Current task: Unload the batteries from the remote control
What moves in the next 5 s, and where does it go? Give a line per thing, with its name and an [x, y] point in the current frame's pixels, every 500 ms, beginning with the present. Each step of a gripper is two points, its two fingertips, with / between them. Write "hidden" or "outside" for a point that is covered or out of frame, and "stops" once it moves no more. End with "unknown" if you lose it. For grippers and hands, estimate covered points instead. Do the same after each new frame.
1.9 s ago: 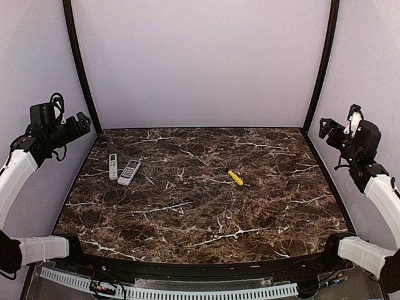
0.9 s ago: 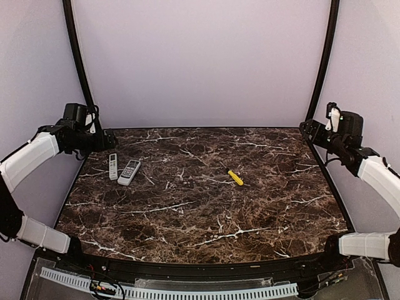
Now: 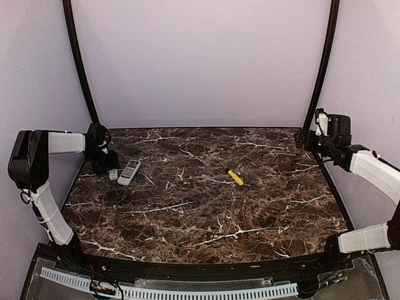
slim white remote control: [113, 166] [113, 166] [110, 166] [104, 157] [124, 117] [159, 118] [181, 129] [186, 133] [193, 133] [197, 134] [198, 134]
white battery cover: hidden hidden hidden hidden hidden [158, 137] [175, 149] [180, 152] [187, 150] [192, 149] [193, 150]
robot's left gripper: [107, 172]/[119, 167] [106, 173]/[117, 169] [106, 172]/[114, 169] [103, 168]/[110, 165] [120, 127]/[125, 125] [156, 128]/[156, 128] [178, 142]/[177, 143] [184, 142]/[183, 146] [172, 138]/[187, 147] [181, 143]/[200, 152] [186, 145]/[197, 150]
robot's right gripper: [295, 135]/[314, 138] [295, 135]/[314, 139] [295, 135]/[314, 138] [296, 131]/[315, 135] [265, 116]/[278, 117] [197, 116]/[203, 113] [185, 118]/[187, 116] [184, 118]/[185, 116] [189, 115]/[195, 115] [195, 120]/[202, 121] [195, 120]/[202, 120]

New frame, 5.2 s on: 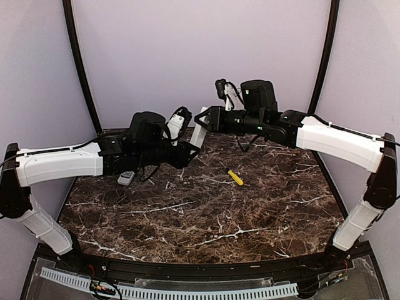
slim white remote control: [198, 134] [198, 134] [194, 138] [190, 142] [191, 149] [192, 155] [196, 151] [199, 146] [190, 163] [187, 174] [187, 179]
white battery cover: [193, 150] [193, 150] [188, 153] [183, 157] [183, 164] [183, 171] [186, 166] [189, 157] [181, 173] [178, 184] [178, 187]
robot's left gripper: [188, 145]/[198, 150] [192, 146]/[199, 149] [195, 148]/[200, 151] [181, 158]/[185, 160] [185, 170]/[185, 172] [185, 174]/[185, 176] [185, 172]/[185, 175] [143, 129]/[153, 131] [112, 124]/[127, 123] stops
robot's right gripper: [195, 119]/[202, 120] [195, 119]/[202, 120] [196, 120]/[204, 121] [226, 112]/[239, 112] [215, 138]/[219, 136] [208, 143]/[207, 141] [205, 140]/[205, 139] [213, 134]/[215, 134] [200, 153]/[202, 153] [195, 167]/[198, 168] [194, 171]/[196, 172]

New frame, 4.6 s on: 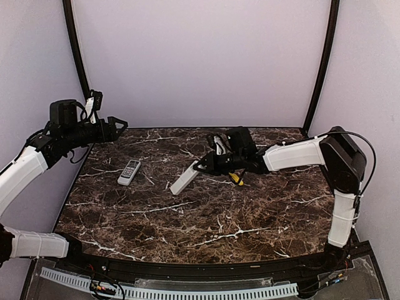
slim white remote control: [186, 177] [187, 180] [188, 182] [189, 186] stops
robot's left gripper: [111, 126]/[127, 124] [111, 126]/[127, 124] [111, 126]/[127, 124] [113, 127]/[128, 125] [139, 167]/[151, 160] [145, 179]/[157, 171] [145, 180]/[157, 172] [145, 181]/[157, 173] [146, 183]/[158, 176] [150, 177]/[163, 170] [151, 164]/[164, 159]
robot's right gripper: [194, 168]/[197, 169] [193, 170]/[197, 172] [193, 168]/[204, 171] [199, 163]/[213, 165] [202, 162]/[216, 162] [195, 167]/[207, 165] [190, 172]/[201, 171] [190, 177]/[200, 176] [189, 187]/[201, 184] [193, 192]/[204, 184] [197, 192]/[207, 181]

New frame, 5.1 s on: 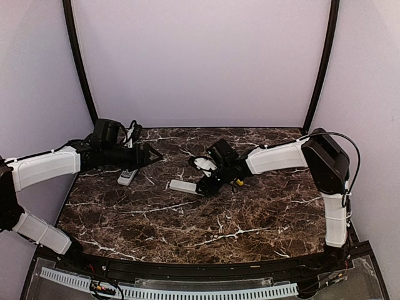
slim white remote control: [189, 188] [189, 188] [189, 184] [181, 151] [175, 153] [173, 157] stops
white battery cover: [178, 184] [178, 184] [179, 178] [171, 143] [164, 146] [163, 150] stops
robot's left gripper: [149, 162]/[162, 157] [139, 143]/[152, 138] [137, 135]/[150, 132] [148, 138]/[157, 133] [157, 150]/[167, 144] [159, 152]/[169, 147] [161, 152]/[168, 149] [163, 152]/[167, 150] stops
robot's right gripper: [197, 192]/[206, 181] [195, 195]/[201, 187] [195, 192]/[199, 186] [188, 163]/[194, 157] [182, 165]/[188, 159] [182, 170]/[187, 163] [182, 170]/[187, 163] [182, 170]/[187, 163] [182, 171]/[188, 164] stops

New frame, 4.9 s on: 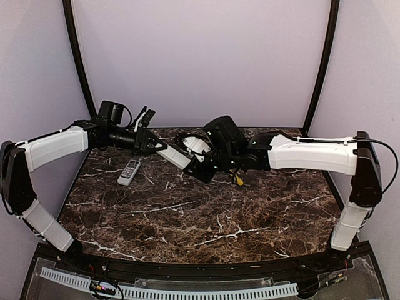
robot's left gripper: [164, 150]/[166, 147] [163, 150]/[165, 147] [164, 153]/[169, 150] [160, 154]/[169, 152] [160, 152]/[170, 151] [162, 151]/[170, 152] [160, 153]/[167, 154] [159, 152]/[164, 153] [160, 151]/[163, 152] [160, 149]/[160, 149] [156, 146]/[166, 145]

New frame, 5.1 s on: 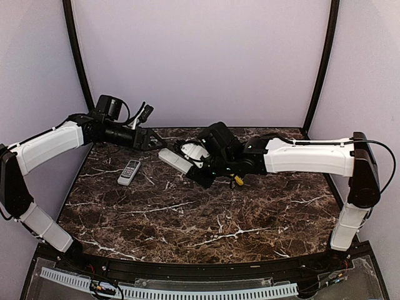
slim white remote control: [178, 163] [178, 163] [179, 163] [181, 165] [183, 167] stops
white battery cover: [168, 156] [168, 156] [168, 156] [171, 158] [172, 161] [173, 160] [173, 159] [173, 162] [173, 159] [172, 157] [169, 156]
robot's left gripper: [156, 147]/[167, 146] [163, 159]/[173, 158] [165, 159]/[171, 159] [165, 158]/[170, 157] [164, 156]/[167, 156] [165, 153]/[166, 153] [160, 150]/[163, 149] [163, 155]/[175, 154] [169, 164]/[178, 161] [172, 164]/[179, 159] [172, 161]/[176, 158]
robot's right gripper: [188, 176]/[193, 168] [188, 176]/[193, 168] [188, 177]/[194, 169] [190, 179]/[195, 171] [192, 181]/[197, 173] [192, 179]/[197, 171] [192, 178]/[197, 170] [194, 180]/[199, 172] [195, 177]/[200, 168] [193, 177]/[197, 168] [196, 179]/[201, 170]

